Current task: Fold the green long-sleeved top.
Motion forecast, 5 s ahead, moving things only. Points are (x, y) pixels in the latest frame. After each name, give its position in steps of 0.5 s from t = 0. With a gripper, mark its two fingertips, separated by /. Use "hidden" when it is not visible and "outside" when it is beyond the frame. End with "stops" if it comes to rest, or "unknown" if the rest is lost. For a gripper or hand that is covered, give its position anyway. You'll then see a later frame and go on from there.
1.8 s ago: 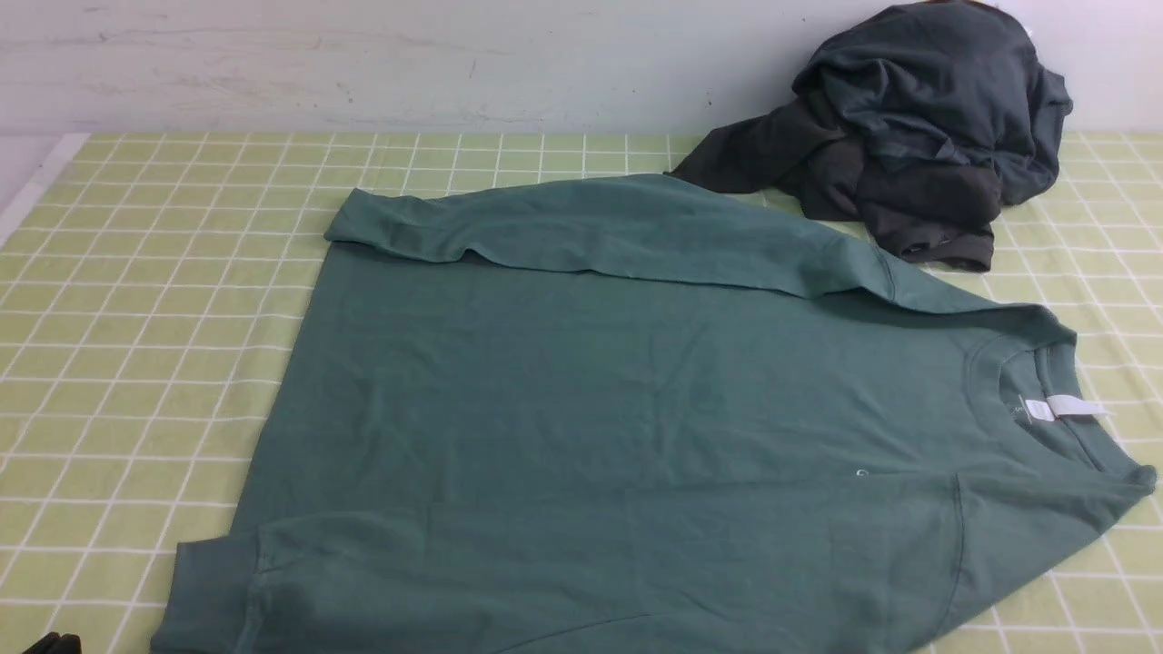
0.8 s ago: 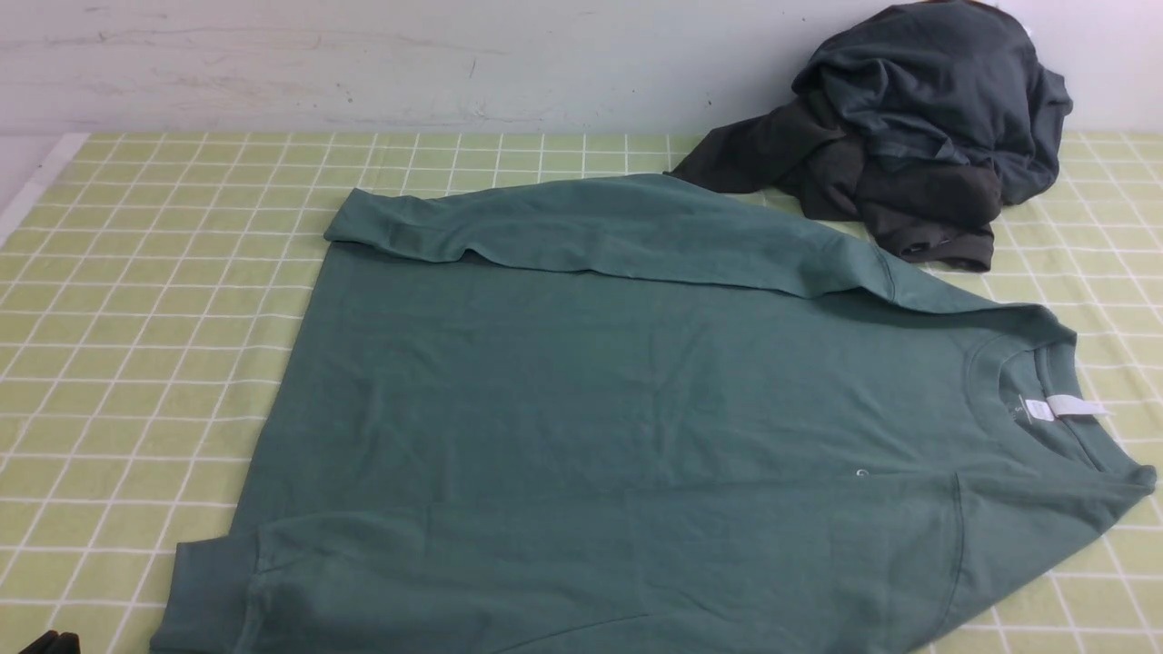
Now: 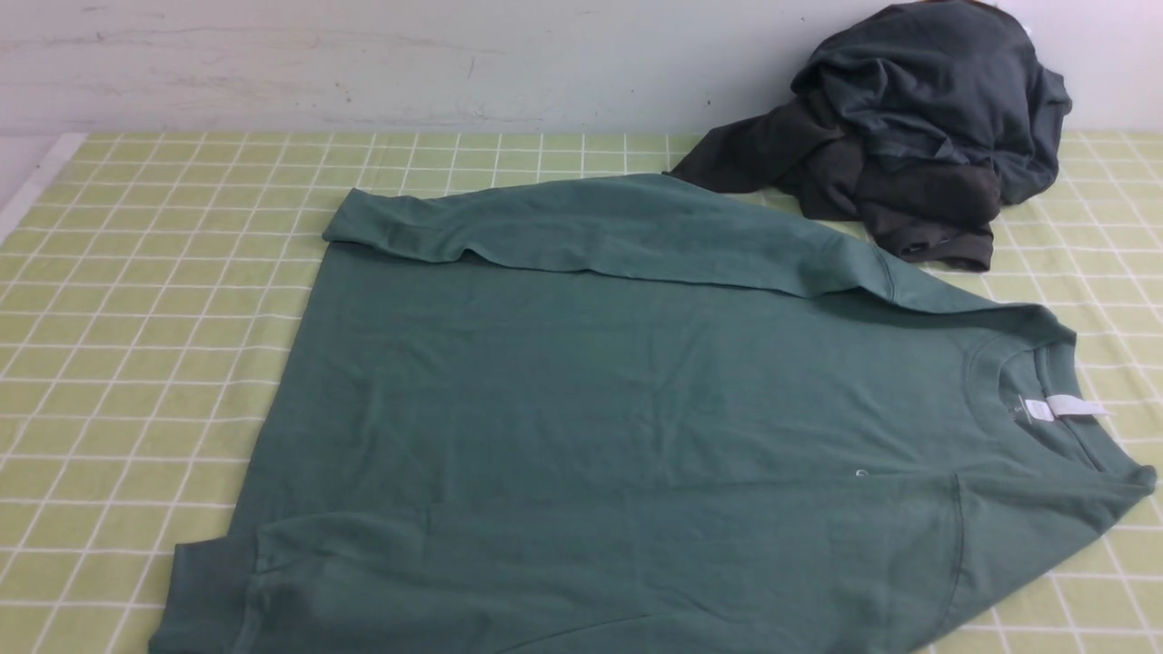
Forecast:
robot's left gripper: outside outside (163, 475)/(165, 475) (175, 549)/(203, 546) (223, 526)/(229, 527) (303, 43)/(309, 45) (338, 260)/(356, 264) (308, 223)/(349, 226) (346, 204)/(346, 204) (317, 221)/(357, 221) (351, 191)/(352, 191)
robot's right gripper: outside outside (1144, 590)/(1145, 590) (1016, 644)/(1017, 643) (1014, 638)/(1015, 637) (1024, 634)/(1025, 633) (1018, 618)/(1019, 618) stops

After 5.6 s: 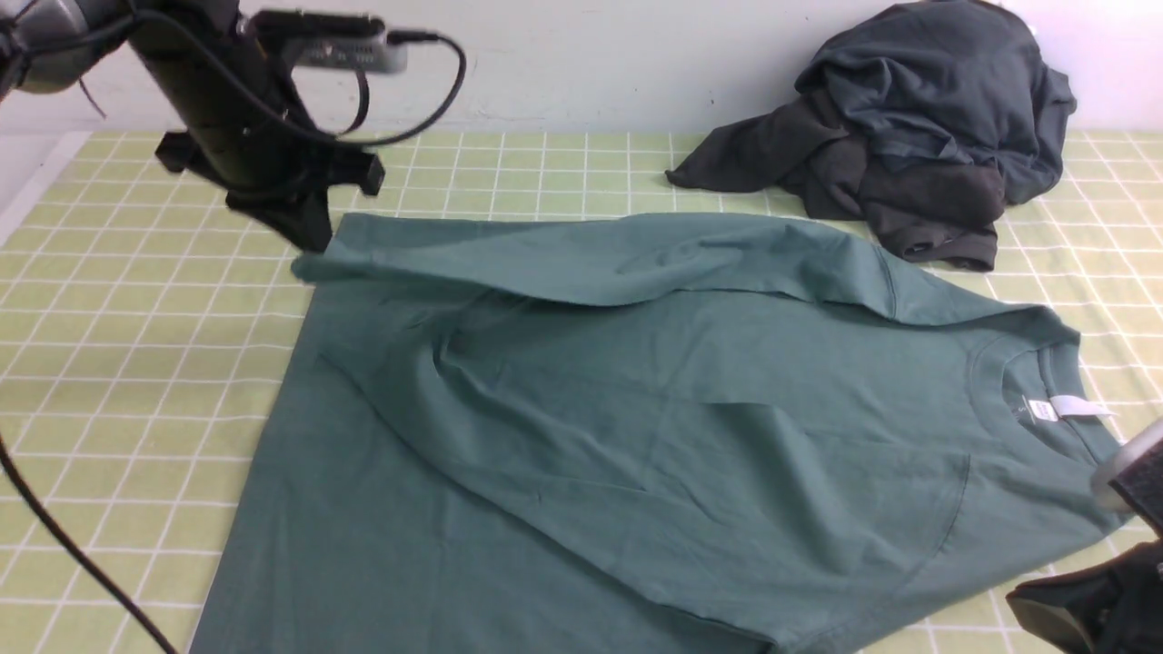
green long-sleeved top: (636, 438) (636, 440) (636, 442) (637, 441) (640, 437) (642, 434) (642, 431) (645, 347) (661, 316) stops
robot's left gripper: (315, 236)/(317, 236) (287, 374)/(311, 381) (225, 644)/outside outside (213, 599)/(214, 601) (215, 600)/(216, 602) (226, 605)/(227, 606) (225, 310)/(226, 310) (342, 173)/(353, 175) (271, 164)/(320, 171) (398, 212)/(398, 212)
robot's right gripper: (1030, 606)/(1030, 605) (1044, 594)/(1045, 594) (1042, 615)/(1043, 615) (1039, 616)/(1039, 616) (957, 549)/(964, 523) (966, 611)/(949, 565) (980, 547)/(980, 545) (990, 349)/(990, 347) (877, 218)/(882, 206) (875, 247)/(892, 235) (728, 227)/(728, 227)

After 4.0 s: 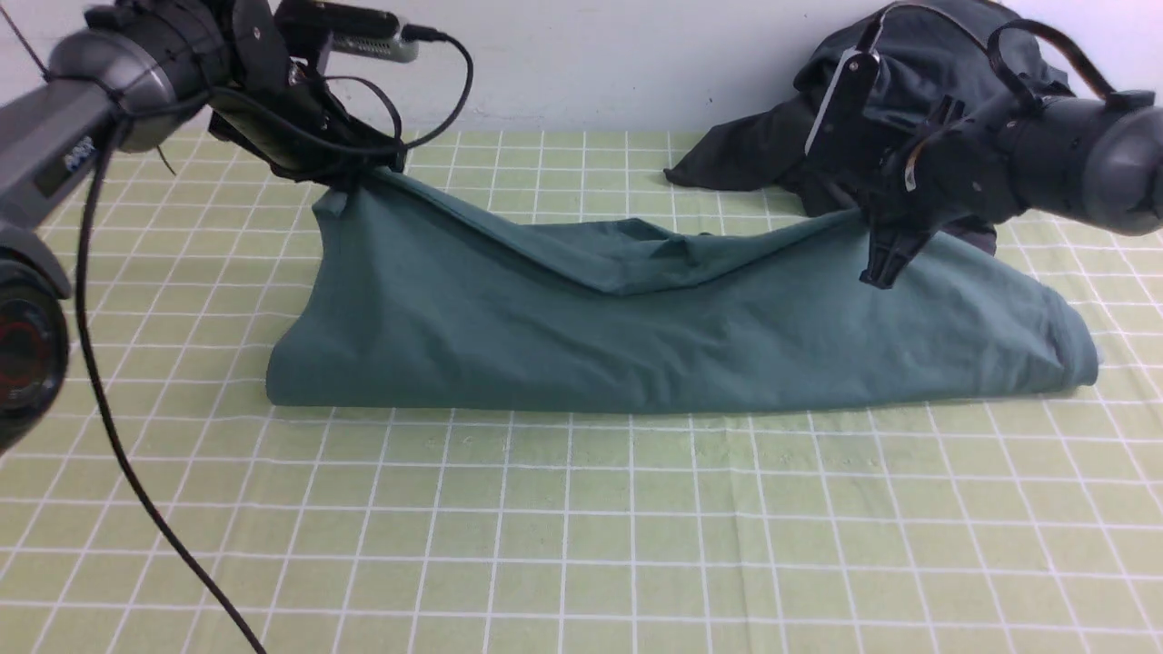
robot's left gripper: (342, 173)/(353, 175) (271, 164)/(320, 171) (398, 212)/(398, 212) (443, 269)/(443, 269) (490, 269)/(490, 269) (412, 162)/(412, 162) (223, 162)/(223, 162) (25, 425)/(26, 425) (49, 590)/(49, 590) (81, 570)/(81, 570) (84, 569)/(85, 569)
robot's right gripper: (877, 218)/(882, 206) (875, 247)/(892, 235) (728, 227)/(728, 227) (650, 265)/(650, 265) (723, 196)/(724, 196) (969, 288)/(975, 287) (1075, 365)/(1132, 372) (1029, 374)/(1080, 389) (1139, 287)/(1143, 287) (790, 72)/(793, 73) (476, 217)/(507, 216)

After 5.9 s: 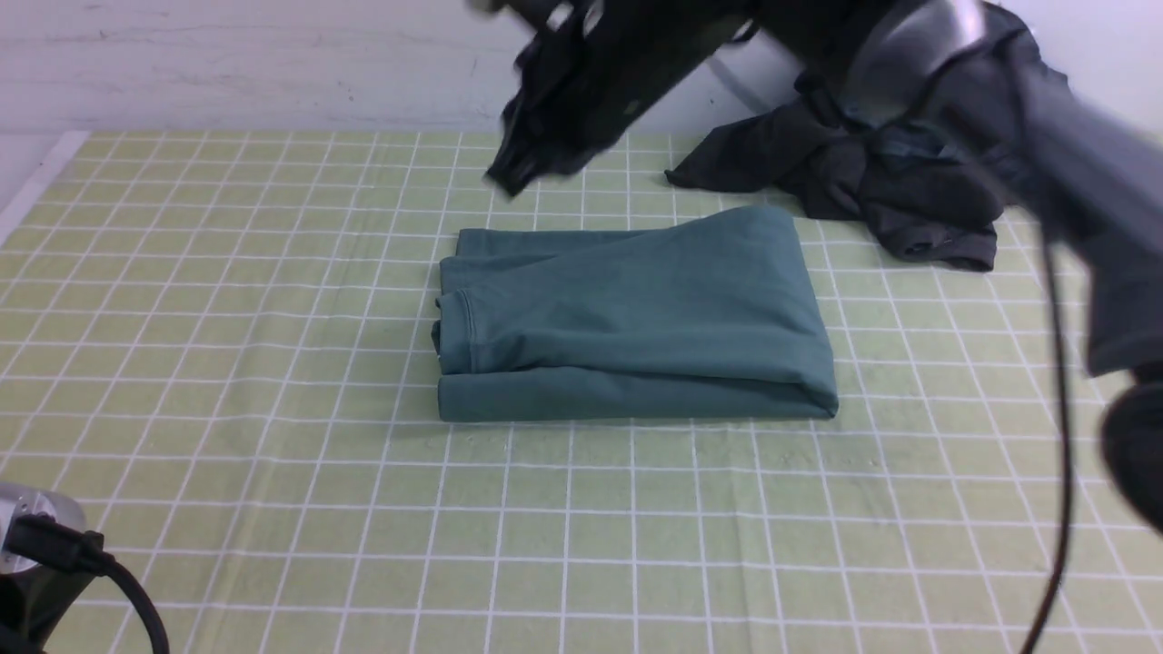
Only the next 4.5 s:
robot's left gripper: (82, 553)/(82, 553) (82, 553)/(82, 553) (82, 553)/(82, 553) (82, 553)/(82, 553) (83, 553)/(83, 554) (83, 556)/(84, 556) (84, 558)/(84, 558) outside outside (59, 652)/(59, 652)
robot's right gripper: (511, 169)/(511, 169) outside (1076, 97)/(1076, 97) (1094, 512)/(1094, 512) outside outside outside stops

